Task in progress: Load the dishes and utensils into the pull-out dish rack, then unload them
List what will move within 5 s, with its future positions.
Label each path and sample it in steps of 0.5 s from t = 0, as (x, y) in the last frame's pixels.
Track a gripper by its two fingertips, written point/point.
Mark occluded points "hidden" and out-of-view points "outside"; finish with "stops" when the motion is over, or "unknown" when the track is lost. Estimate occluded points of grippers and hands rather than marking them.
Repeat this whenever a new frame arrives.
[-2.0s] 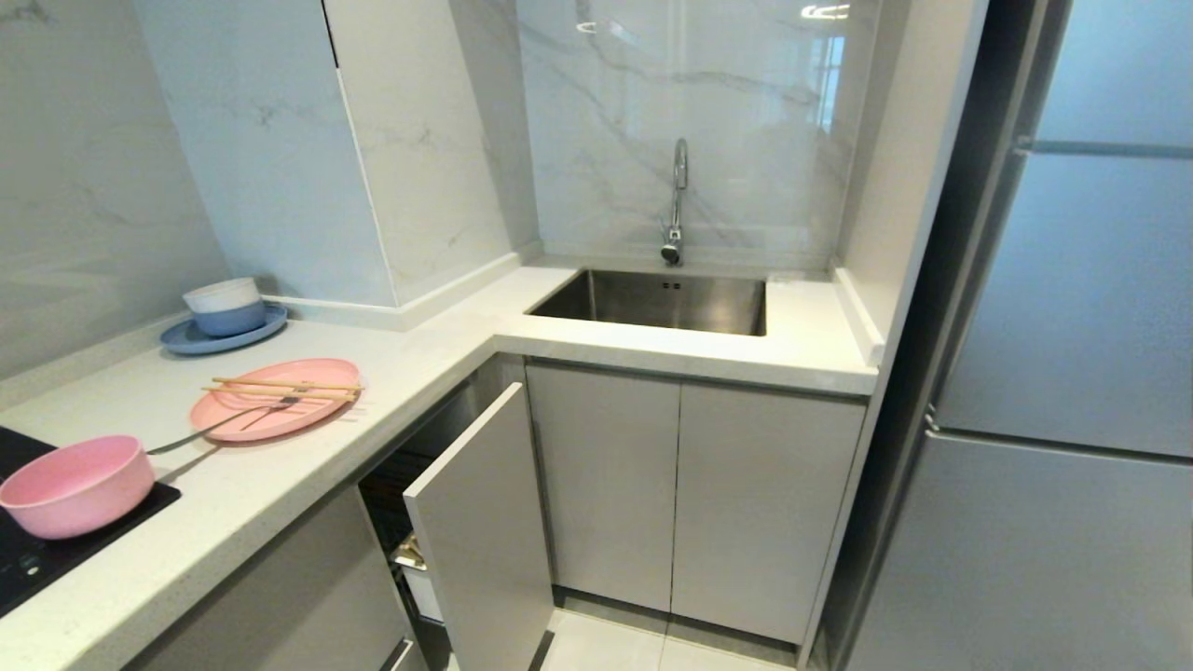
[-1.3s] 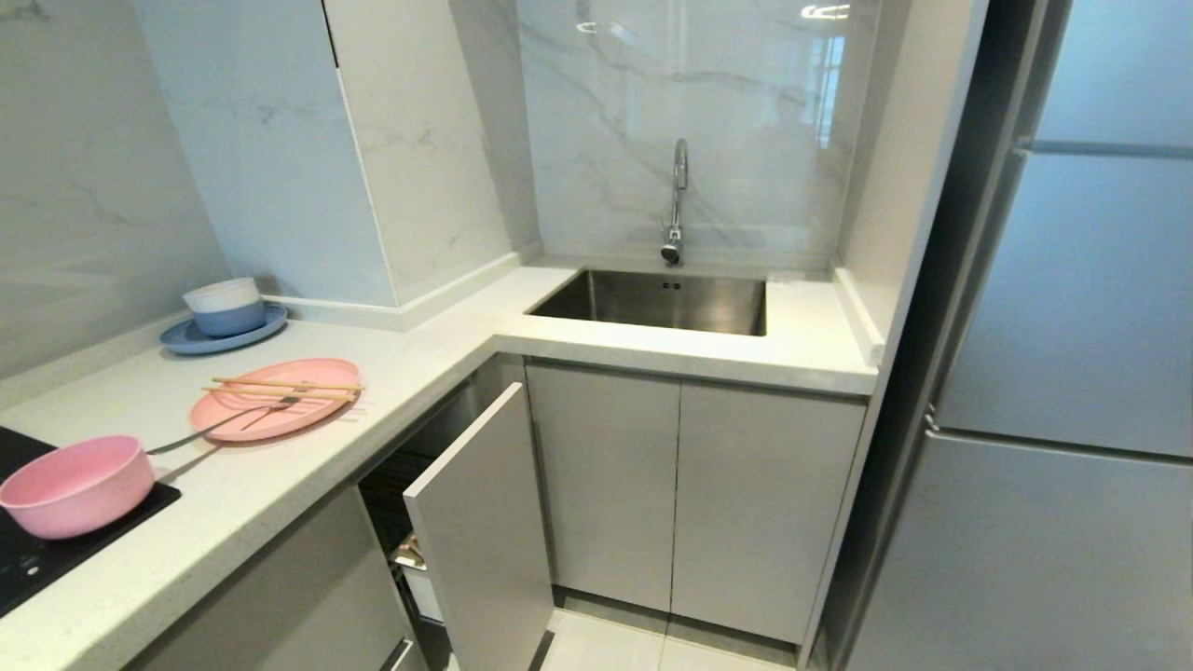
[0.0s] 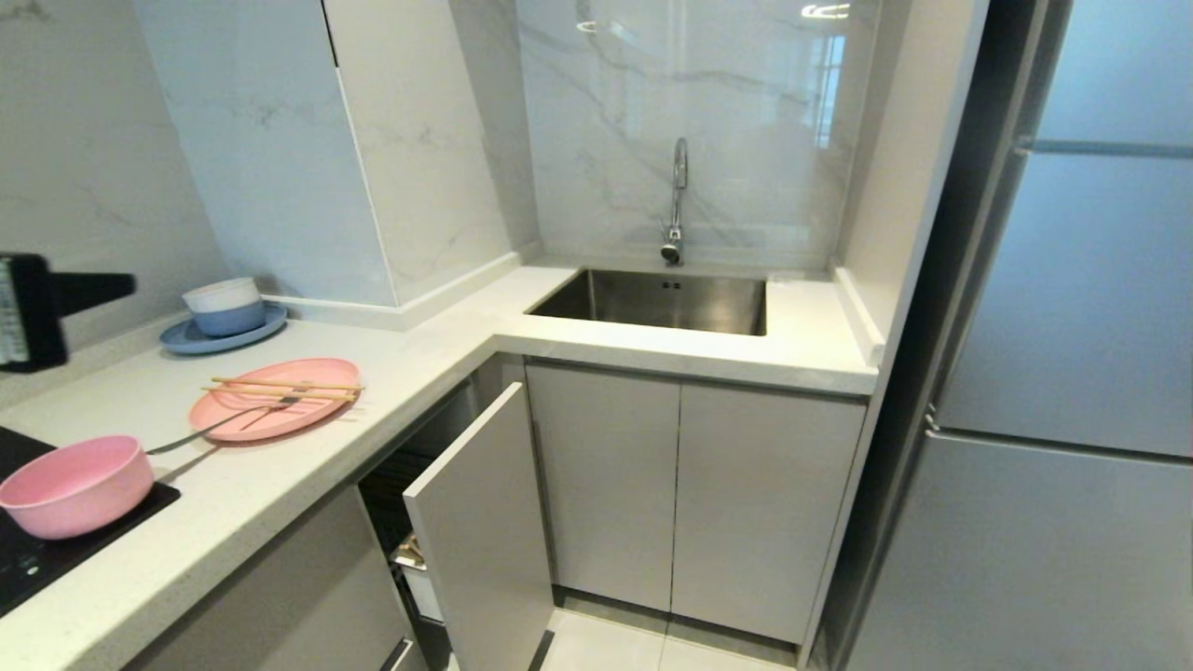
grey pull-out dish rack drawer: (457, 541) (457, 541) (457, 541) (457, 541) (457, 541) (457, 541) (458, 541) (474, 544) (491, 549) (511, 553) (524, 557)
robot's left gripper: (141, 286)/(144, 287) (387, 360)/(388, 360) (425, 417)/(439, 419) (426, 431)/(473, 438) (430, 437)/(487, 446) (437, 447)/(499, 457) (451, 451)/(514, 461) (476, 452)/(540, 463) (514, 458)/(579, 471) (545, 465)/(611, 479) (573, 474)/(641, 491)

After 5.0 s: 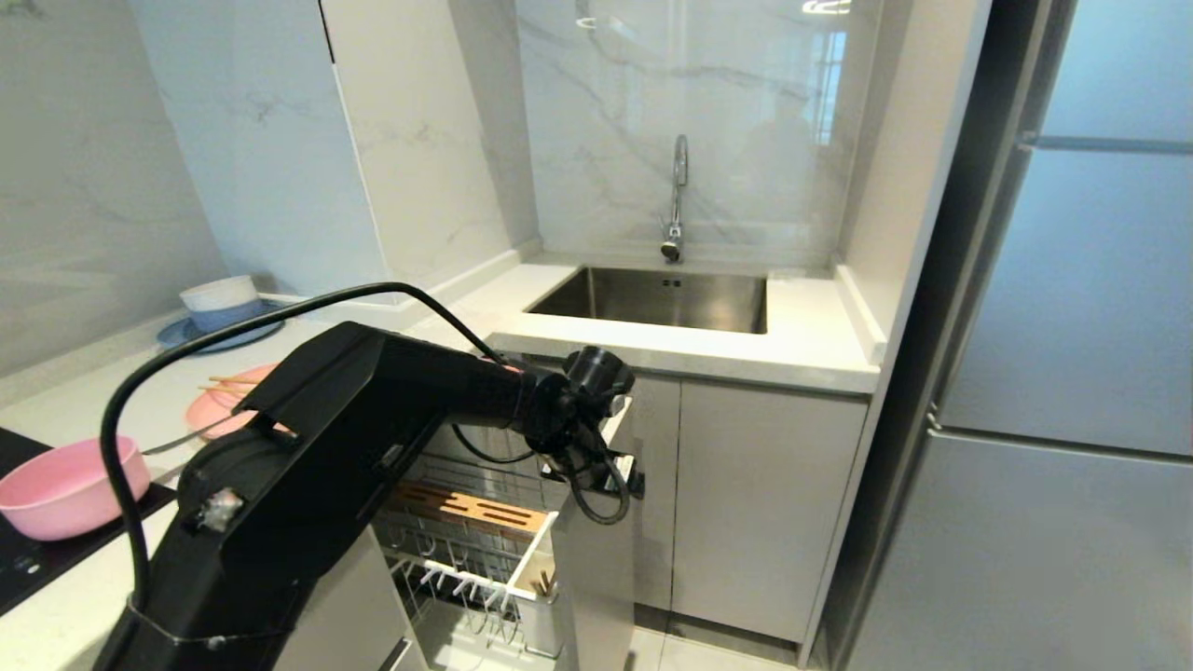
robot's left gripper: (573, 474)/(641, 491) (594, 476)/(662, 494) (608, 478)/(677, 496) (608, 481)/(678, 498) (591, 430)/(665, 442) (557, 350)/(559, 350) (271, 241)/(273, 241) outside outside outside outside

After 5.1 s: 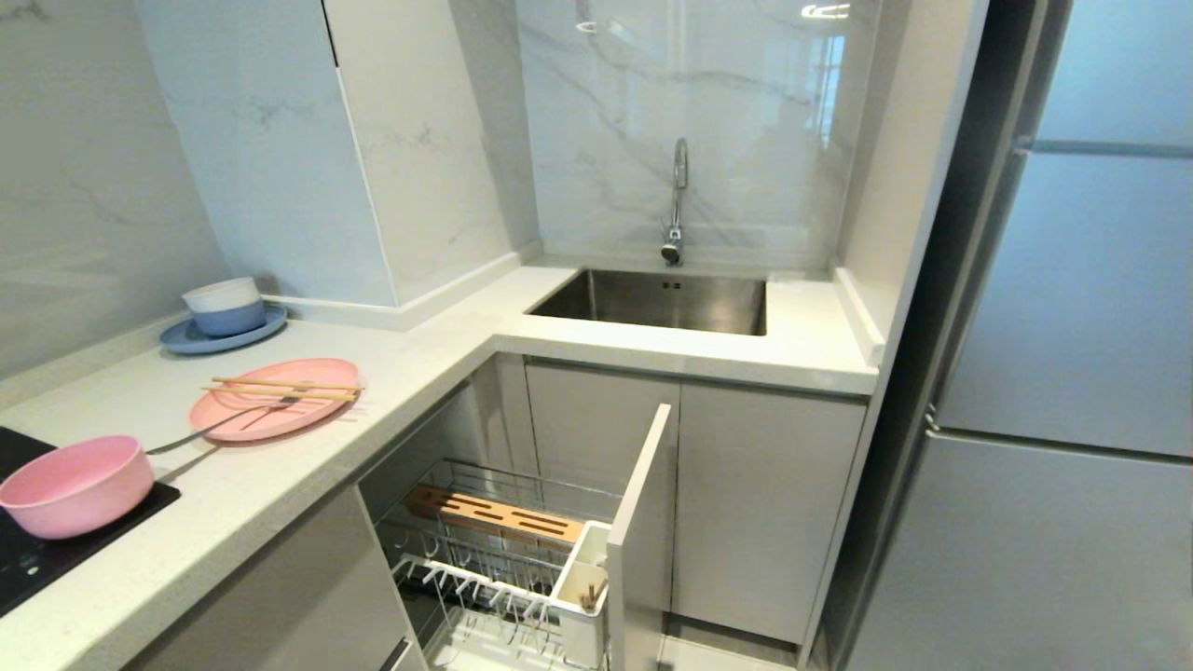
grey pull-out dish rack drawer: (546, 563) (546, 563) (546, 562) (544, 558) (541, 542) (534, 522) (528, 501) (520, 484) stops
pink bowl: (76, 486) (76, 486) (72, 486) (62, 486) (26, 486) (2, 488) hidden hidden hidden hidden hidden

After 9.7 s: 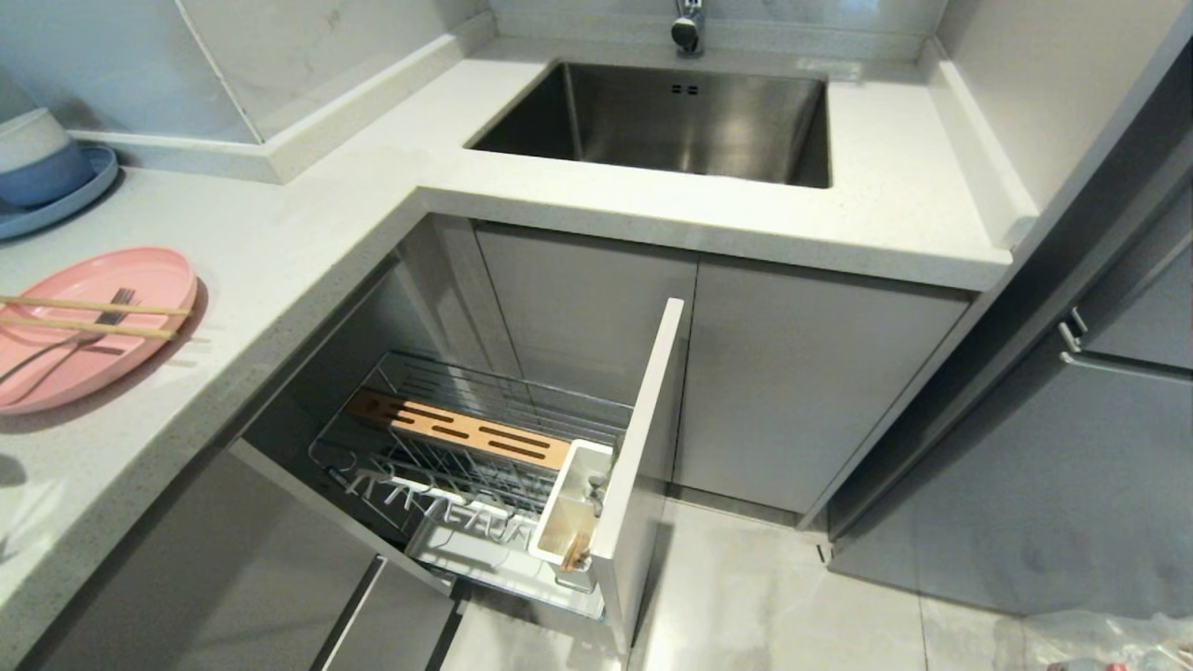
pink bowl: hidden (32, 60) (216, 95) (407, 207) (465, 299) (489, 332) (506, 343) (525, 351) (533, 379) stops
robot's left gripper: outside outside outside (416, 159)/(416, 156) (454, 244)/(454, 242) (476, 296)/(477, 293) (487, 308)/(487, 306) (516, 311)/(516, 309) (526, 346)/(526, 345) stops

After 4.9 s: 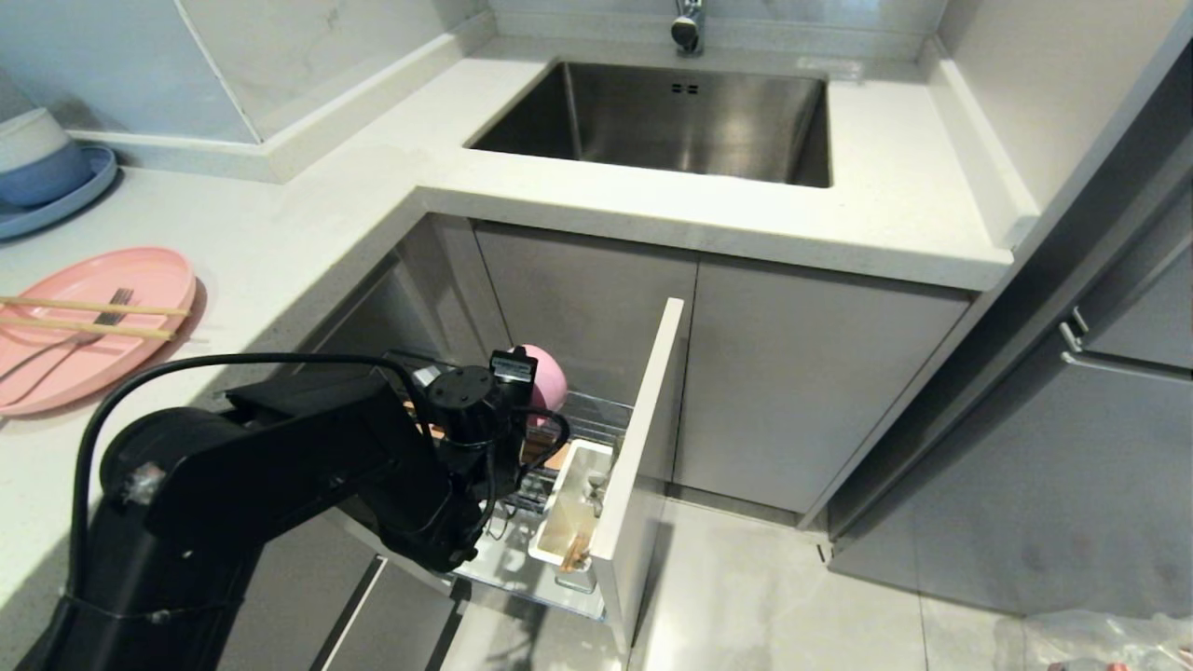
robot's left gripper: (520, 349)/(520, 347) (519, 342)/(519, 341) (523, 344)/(523, 343) (524, 356)/(524, 355) (526, 361)/(526, 360) (525, 373)/(527, 354) (516, 383)/(523, 338) (506, 375)/(520, 320) (453, 372)/(482, 323) (416, 361)/(451, 320) (407, 302)/(422, 283)

